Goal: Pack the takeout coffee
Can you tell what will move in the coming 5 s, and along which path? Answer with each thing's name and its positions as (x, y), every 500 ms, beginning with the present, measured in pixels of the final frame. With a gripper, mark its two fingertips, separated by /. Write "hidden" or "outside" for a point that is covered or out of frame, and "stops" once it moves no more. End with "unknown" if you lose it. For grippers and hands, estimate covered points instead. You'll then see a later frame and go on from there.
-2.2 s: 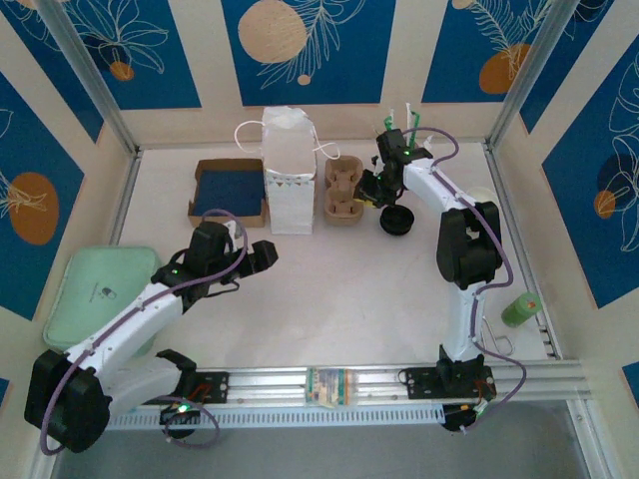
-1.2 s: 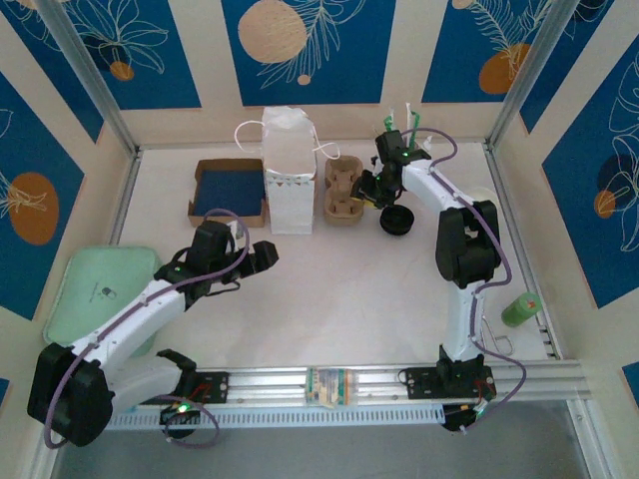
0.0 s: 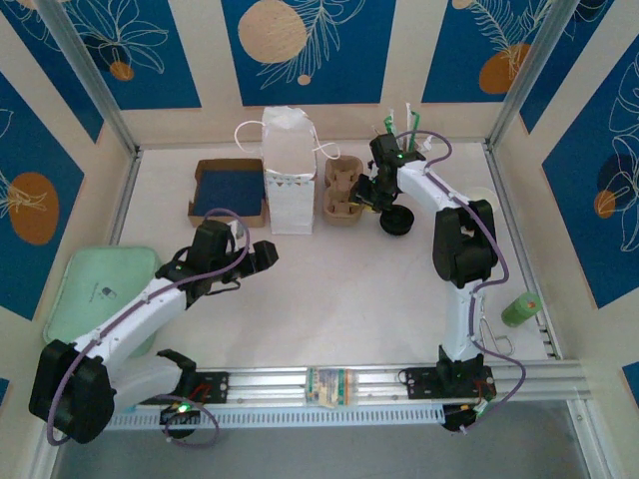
brown pulp cup carrier: (342, 189) (342, 189) (341, 188) (341, 186) (345, 185) (351, 185) (354, 189) (356, 193) stops
stack of brown pulp cup carriers: (342, 192) (342, 192) (341, 191) (341, 190) (345, 190) (351, 191) (354, 193) stops
robot's right gripper: (354, 204)/(365, 208) (354, 202)/(364, 206) (356, 204)/(360, 205) (357, 199)/(357, 199) (362, 197)/(362, 197) (364, 185)/(364, 186) (367, 196)/(368, 196) (374, 210)/(375, 211) (371, 195)/(381, 201) (357, 180)/(374, 182) (358, 193)/(375, 194)

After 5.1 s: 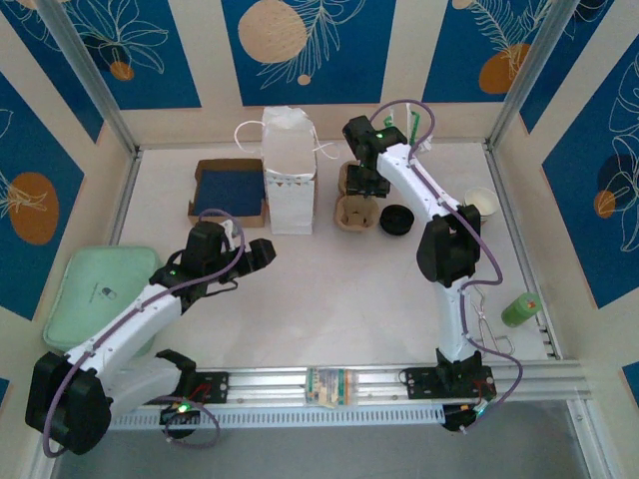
brown pulp cup carrier: (357, 195) (357, 195) (357, 195) (356, 195) (360, 187) (372, 176) (377, 175) stops
robot's left gripper: (249, 260)/(272, 250) (249, 260)/(271, 250) (248, 259)/(271, 249) (248, 259)/(270, 249) (240, 246)/(265, 237) (230, 171)/(261, 167) (239, 129)/(267, 129) (244, 142)/(264, 143) (249, 143)/(262, 143) (260, 157)/(261, 157) (253, 163)/(255, 163)
robot's right gripper: (358, 194)/(375, 194) (354, 194)/(371, 195) (352, 195)/(369, 196) (354, 196)/(363, 197) (357, 188)/(366, 188) (368, 178)/(379, 178) (373, 176)/(383, 176) stops

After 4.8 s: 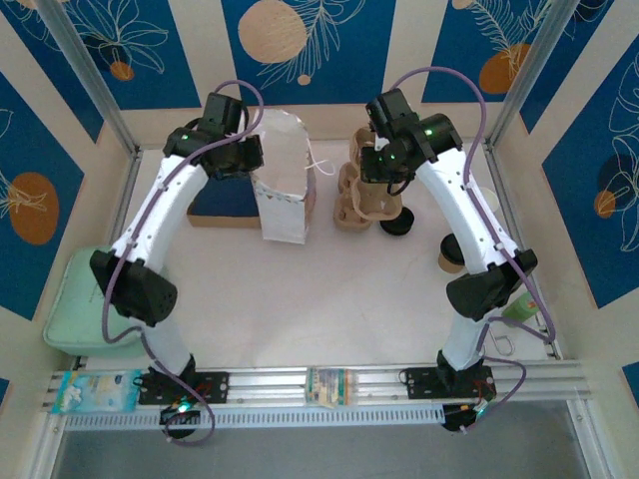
white paper bag: (283, 177) (298, 192) (308, 208) (314, 225) (320, 242) stops
brown pulp cup carrier: (375, 175) (380, 173) (381, 173) (380, 173) (378, 174) (344, 184) (326, 195) (316, 203) (318, 208) (318, 210) (318, 215)
robot's left gripper: (255, 160)/(256, 159) (265, 179)/(266, 179) (270, 206)/(271, 206) (275, 231)/(276, 230) (262, 236)/(294, 226) (246, 192)/(276, 185) (260, 189)/(284, 187) (269, 191)/(281, 190) (271, 192)/(277, 191) (266, 196)/(279, 194) (269, 201)/(282, 199)
robot's right gripper: (371, 174)/(381, 174) (377, 172)/(388, 172) (385, 174)/(396, 173) (390, 173)/(402, 172) (379, 174)/(391, 173) (338, 184)/(349, 183) (313, 199)/(323, 197) (313, 205)/(323, 203) (315, 208)/(324, 206) (316, 210)/(324, 208) (313, 214)/(322, 212)

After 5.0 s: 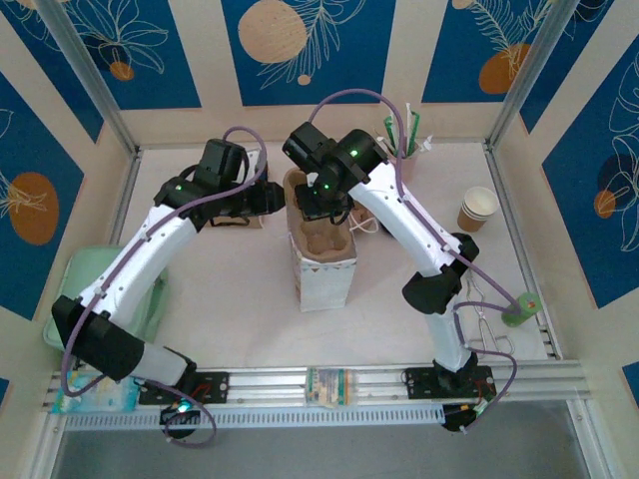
white paper bag: (321, 245) (321, 245) (319, 247) (322, 252) (324, 257) (324, 259) stops
brown pulp cup carrier: (318, 215) (318, 217) (318, 231) (320, 237) (323, 244) (323, 250) (323, 257) (324, 261) (322, 266) (323, 271) (323, 274)
robot's left gripper: (269, 201)/(282, 199) (267, 204)/(277, 202) (264, 204)/(275, 203) (260, 205)/(270, 203) (257, 204)/(268, 202) (256, 205)/(267, 203) (255, 207)/(266, 205) stops
robot's right gripper: (313, 214)/(322, 212) (316, 214)/(324, 212) (317, 226)/(325, 224) (316, 226)/(324, 224) (319, 241)/(327, 238) (319, 250)/(326, 248) (320, 260)/(327, 258) (321, 265)/(328, 264) (323, 272)/(329, 271) (324, 277)/(330, 276) (324, 282)/(330, 281)

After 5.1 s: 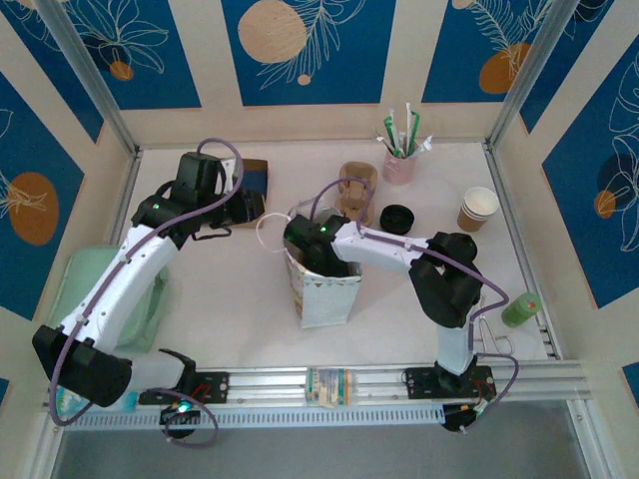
white paper bag: (323, 262) (318, 258) (324, 261) (326, 261) (315, 249) (304, 237) (293, 226) (298, 238) (308, 252) (308, 247) (315, 255)
brown pulp cup carrier: (323, 274) (321, 273) (323, 273) (323, 273) (309, 253) (296, 233) (283, 214) (293, 226) (306, 241) (307, 260) (315, 271)
robot's left gripper: (250, 207)/(261, 204) (249, 206)/(261, 204) (246, 207)/(263, 203) (246, 201)/(267, 198) (265, 204)/(288, 203) (262, 190)/(276, 192) (233, 186)/(247, 191) (237, 186)/(252, 190) (237, 180)/(252, 185) (235, 172)/(251, 175) (233, 173)/(248, 176)
robot's right gripper: (322, 283)/(331, 281) (312, 279)/(339, 274) (301, 246)/(332, 240) (305, 210)/(339, 204) (328, 215)/(359, 209) (323, 211)/(324, 211) (326, 189)/(327, 189) (326, 201)/(327, 201) (334, 210)/(335, 209) (335, 215)/(336, 215) (332, 222)/(355, 222)

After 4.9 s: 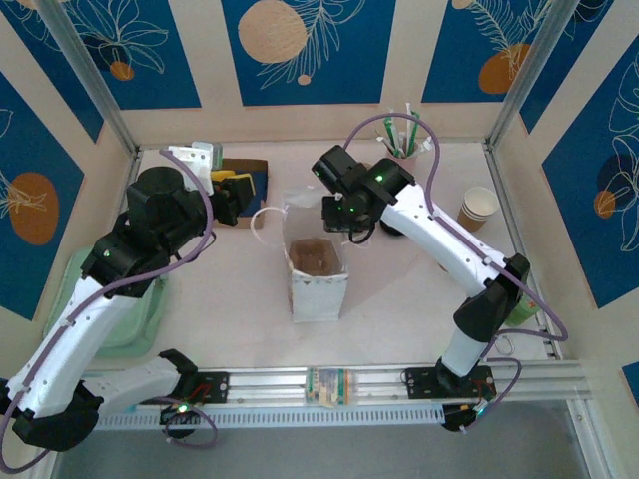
robot's left gripper: (233, 174)/(248, 176) (227, 178)/(242, 180) (234, 205)/(248, 205) (241, 211)/(254, 211) stops
robot's right gripper: (335, 223)/(346, 222) (337, 206)/(370, 205) (409, 199)/(451, 209) (455, 224)/(488, 251) (448, 227)/(477, 253) (444, 238)/(474, 261) (444, 239)/(474, 261) (445, 240)/(475, 262) (444, 244)/(474, 265) (440, 247)/(470, 268) (438, 250)/(466, 271)

